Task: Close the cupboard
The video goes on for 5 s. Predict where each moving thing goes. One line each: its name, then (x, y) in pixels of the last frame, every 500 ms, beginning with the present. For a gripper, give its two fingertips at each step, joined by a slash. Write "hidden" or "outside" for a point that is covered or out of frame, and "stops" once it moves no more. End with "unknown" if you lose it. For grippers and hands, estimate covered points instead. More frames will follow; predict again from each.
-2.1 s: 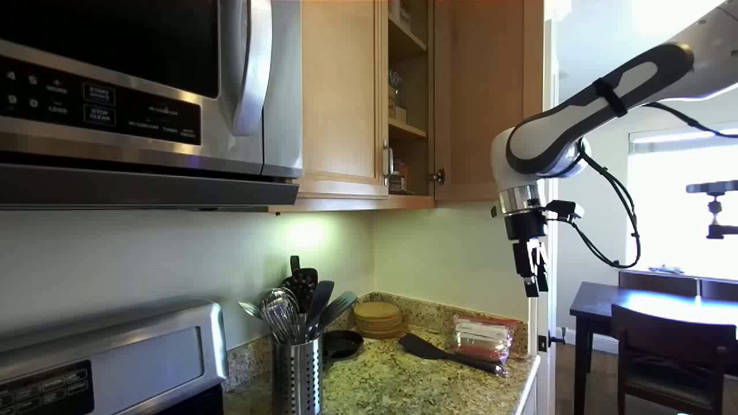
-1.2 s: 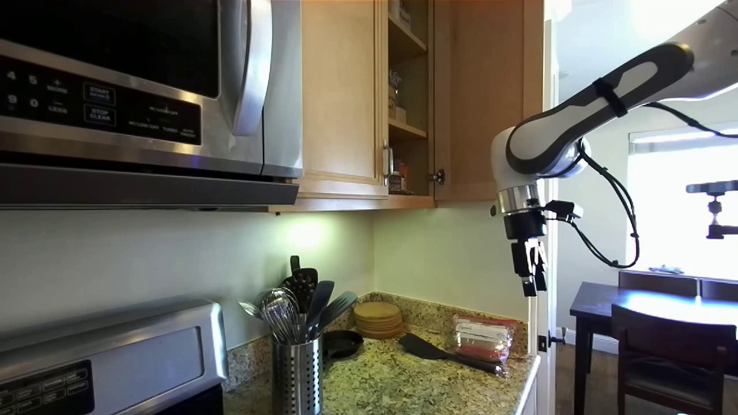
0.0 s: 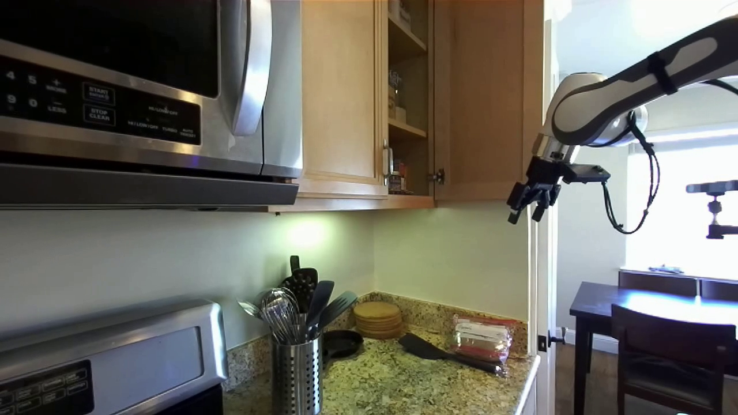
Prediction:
wooden cupboard door: (489, 99) (489, 99) (489, 99) (489, 99) (489, 99) (489, 99) (487, 99) (484, 99) (480, 99) (475, 99) (470, 99)
gripper: (534, 220)/(512, 222) (539, 211)/(517, 215) (543, 205)/(521, 207) (547, 189)/(526, 192) (549, 185)/(529, 191) (549, 190)/(530, 196) (542, 193)/(523, 197) (533, 187)/(516, 187) (512, 183)/(500, 175) (501, 185)/(495, 173) (522, 199)/(511, 191)

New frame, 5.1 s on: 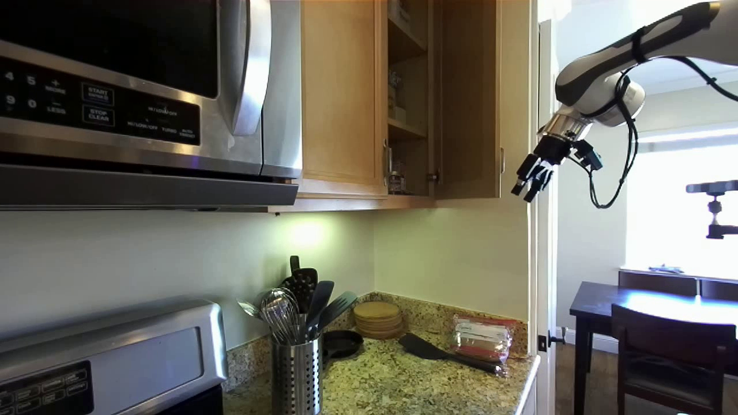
gripper: (526, 201)/(515, 195) (517, 204)/(509, 201) (502, 193)/(501, 193) (495, 188)/(495, 187) (474, 174)/(474, 173) (486, 186)/(486, 185) (504, 203)/(503, 203) (493, 190)/(493, 190) (485, 170)/(484, 170) (473, 165)/(473, 164) (464, 166)/(463, 165)

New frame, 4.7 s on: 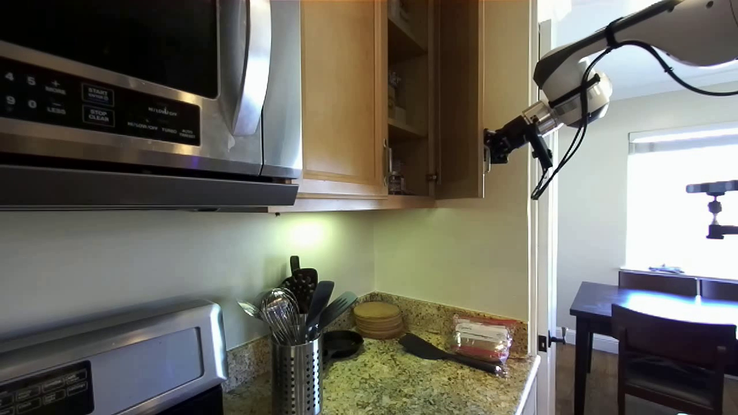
wooden cupboard door: (460, 99) (448, 99) (434, 99) (429, 99) (426, 99) (422, 99) (419, 99) (415, 99) stops
gripper: (469, 165)/(468, 165) (457, 163)/(457, 162) (439, 160)/(438, 159) (437, 168)/(436, 167) (450, 196)/(449, 195) (446, 194)/(445, 193) (427, 183)/(426, 182) (406, 184)/(406, 183) (406, 193)/(404, 191) (451, 223)/(442, 221) (477, 226)/(465, 225)

